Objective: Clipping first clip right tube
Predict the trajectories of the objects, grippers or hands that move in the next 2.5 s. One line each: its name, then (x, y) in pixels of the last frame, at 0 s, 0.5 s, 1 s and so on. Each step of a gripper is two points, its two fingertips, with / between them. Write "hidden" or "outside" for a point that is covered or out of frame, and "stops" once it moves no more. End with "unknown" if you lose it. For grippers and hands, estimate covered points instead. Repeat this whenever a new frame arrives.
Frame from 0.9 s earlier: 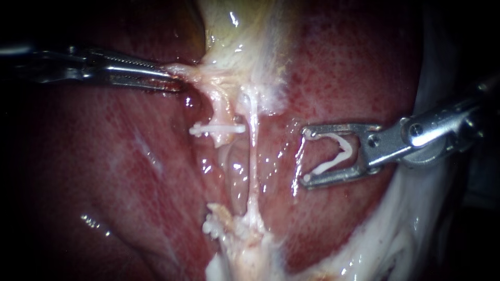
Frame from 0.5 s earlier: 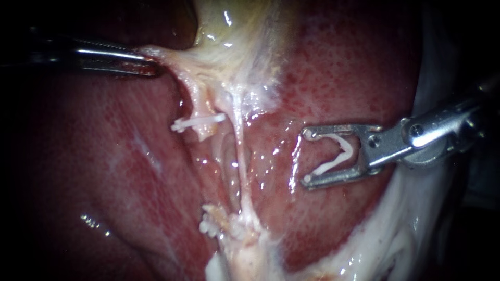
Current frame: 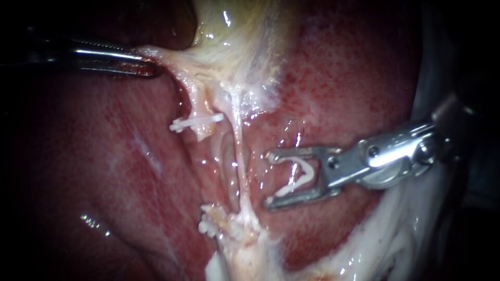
white surgical clip: (295, 176) (269, 185) (255, 191) (251, 202) (250, 206) (245, 207)
right gripper: (268, 156)/(266, 205) (245, 167)/(242, 214) (229, 174)/(228, 218) (223, 188)/(223, 232) (218, 198)/(219, 229) (213, 208)/(215, 219)

